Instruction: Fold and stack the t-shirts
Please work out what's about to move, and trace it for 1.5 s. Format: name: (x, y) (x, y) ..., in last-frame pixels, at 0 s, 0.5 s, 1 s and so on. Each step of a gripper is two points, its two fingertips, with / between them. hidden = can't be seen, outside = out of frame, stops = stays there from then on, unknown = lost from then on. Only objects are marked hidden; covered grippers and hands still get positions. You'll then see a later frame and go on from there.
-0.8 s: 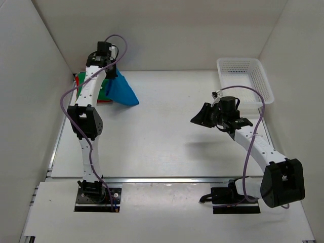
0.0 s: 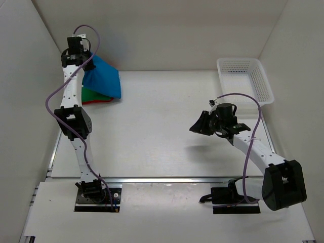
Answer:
blue t-shirt: (102, 77) (97, 79) (95, 82) (96, 85)
robot's left gripper: (92, 67)/(92, 67) (83, 68)/(83, 68) (67, 78)/(80, 72) (108, 106)/(123, 103)
robot's right gripper: (190, 129)/(193, 130) (185, 133)/(188, 134) (184, 132)/(187, 133) (193, 134)/(197, 135)

